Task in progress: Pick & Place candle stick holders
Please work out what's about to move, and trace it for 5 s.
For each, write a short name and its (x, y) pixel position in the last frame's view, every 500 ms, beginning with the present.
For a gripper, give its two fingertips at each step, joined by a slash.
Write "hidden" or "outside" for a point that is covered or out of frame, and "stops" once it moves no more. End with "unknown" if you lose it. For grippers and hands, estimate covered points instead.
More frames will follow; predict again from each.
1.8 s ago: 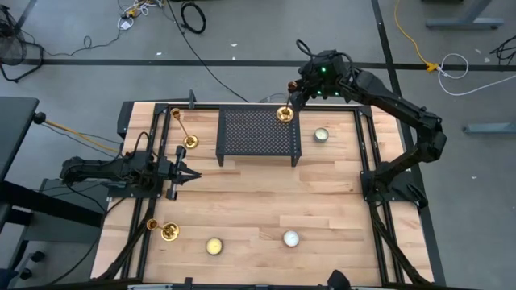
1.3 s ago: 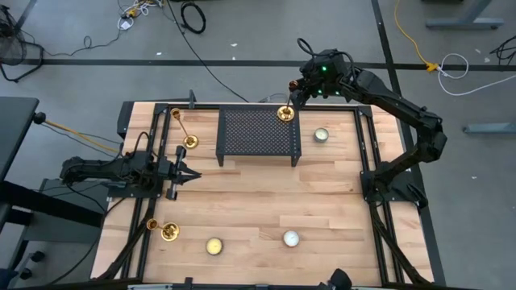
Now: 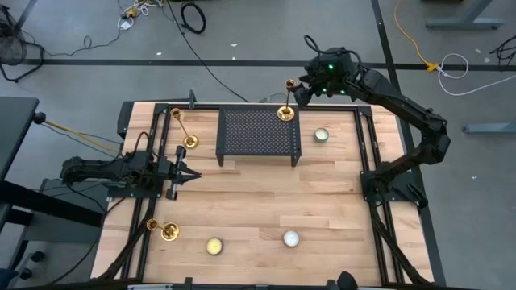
robot's right gripper: (290, 89)/(299, 80) (306, 98)/(315, 88) (316, 114)/(323, 102) (324, 135)/(329, 122) (328, 150)/(330, 137) (321, 148)/(322, 135) (319, 139)/(322, 127) (315, 139)/(319, 127) (319, 145)/(322, 133) (320, 144)/(323, 135) (322, 141)/(329, 127)

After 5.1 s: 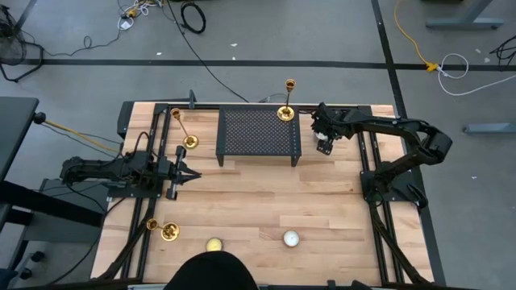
pale candle in gray jar: (321, 135) (321, 135) (321, 135) (321, 135) (321, 135) (322, 135) (324, 131) (322, 132) (320, 132) (318, 133) (300, 148)
robot's right gripper: (322, 142)/(329, 127) (319, 142)/(328, 127) (315, 142)/(324, 127) (316, 143)/(324, 130) (316, 142)/(323, 130) (317, 140)/(324, 129) (320, 137)/(328, 126) (320, 135)/(328, 123) (320, 134)/(327, 121) (313, 141)/(318, 126) (297, 157)/(298, 141)

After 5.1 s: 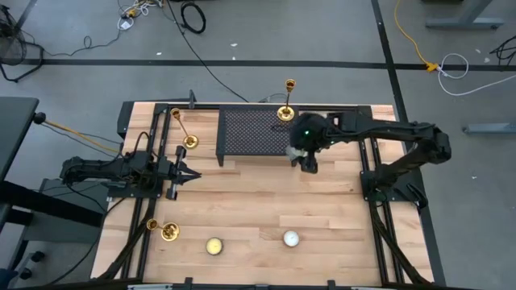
pale candle in gray jar: (297, 151) (282, 155) (263, 148) (248, 138) stops
robot's right gripper: (294, 160)/(295, 144) (283, 168)/(282, 151) (262, 159)/(261, 141) (246, 147)/(247, 129) stops

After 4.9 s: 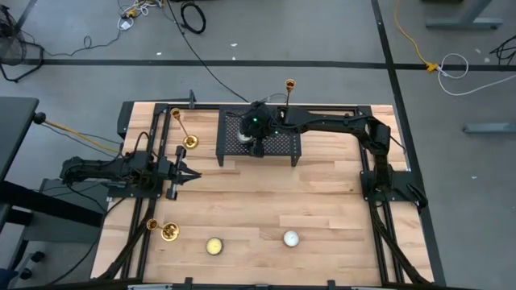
robot's right gripper: (244, 145)/(246, 128) (255, 140)/(256, 122) (265, 152)/(264, 132) (284, 175)/(281, 155) (289, 194)/(282, 174) (300, 233)/(289, 212) (316, 256)/(301, 236) (310, 270)/(294, 250) (302, 267)/(288, 249) (297, 254)/(285, 237) (297, 251)/(286, 234)

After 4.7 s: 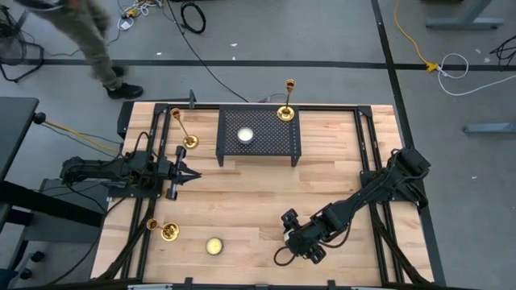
robot's right gripper: (297, 251)/(285, 234) (296, 251)/(284, 234) (301, 251)/(289, 234) (299, 251)/(288, 234) (295, 251)/(283, 234) (295, 248)/(284, 232) (295, 247)/(284, 233) (295, 244)/(284, 230) (298, 230)/(288, 215) (283, 206)/(275, 189) (270, 173)/(267, 156)

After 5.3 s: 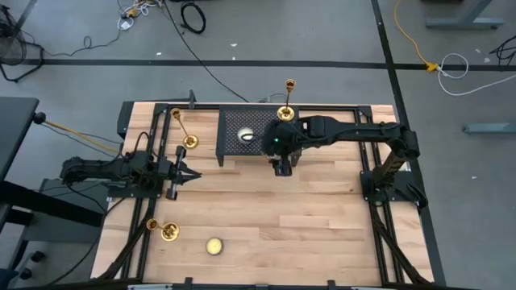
white candle in pink jar: (273, 152) (269, 136) (261, 120) (257, 115) (257, 117) (261, 123) (263, 125) (264, 127) (264, 131) (263, 137) (262, 136)
robot's right gripper: (269, 162)/(269, 145) (269, 145)/(273, 129) (260, 128)/(264, 112) (250, 115)/(256, 100) (252, 123)/(257, 108) (261, 131)/(266, 116) (262, 132)/(266, 118) (257, 132)/(262, 116) (262, 136)/(266, 121) (261, 142)/(264, 127) (259, 143)/(262, 127)

